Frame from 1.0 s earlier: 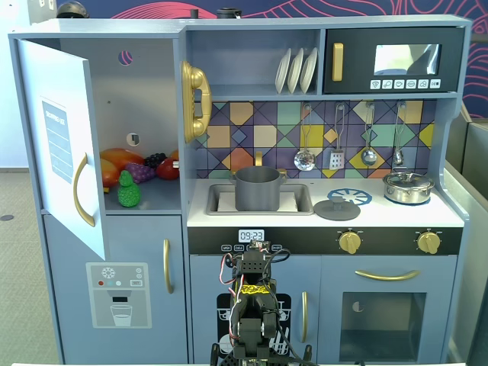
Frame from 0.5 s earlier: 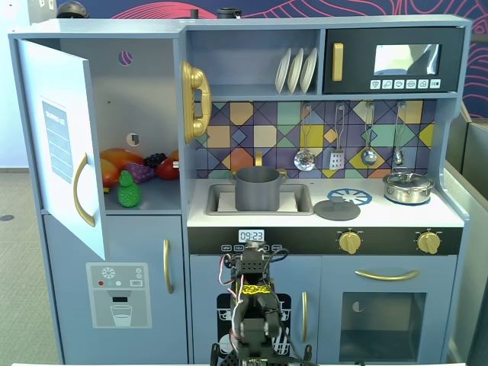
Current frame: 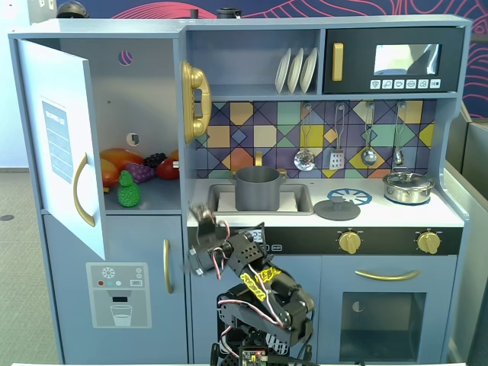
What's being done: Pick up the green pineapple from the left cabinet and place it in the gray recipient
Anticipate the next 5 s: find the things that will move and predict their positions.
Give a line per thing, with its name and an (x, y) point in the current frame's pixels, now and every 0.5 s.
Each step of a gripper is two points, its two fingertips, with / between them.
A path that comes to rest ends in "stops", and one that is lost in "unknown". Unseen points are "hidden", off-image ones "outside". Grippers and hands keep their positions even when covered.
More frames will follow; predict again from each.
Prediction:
green toy pineapple: (128, 190) (128, 190) (128, 190) (128, 190) (128, 190) (128, 190) (129, 189) (149, 179) (181, 163) hidden hidden
black robot gripper: (184, 268)/(187, 266) (142, 221)/(145, 219) (130, 211)/(137, 208) (120, 207)/(152, 190) (111, 202)/(143, 189) (111, 198)/(143, 188) (111, 198)/(137, 189) (131, 188)/(155, 175) (164, 171)/(189, 149) (200, 165)/(224, 151) (237, 162)/(260, 159)

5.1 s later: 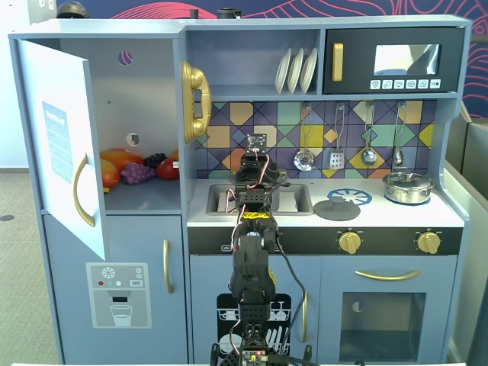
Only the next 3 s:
black robot gripper: (245, 161)/(267, 161) (234, 163)/(266, 165) (249, 175)/(254, 175) (250, 231)/(255, 231) (250, 270)/(255, 270) stops

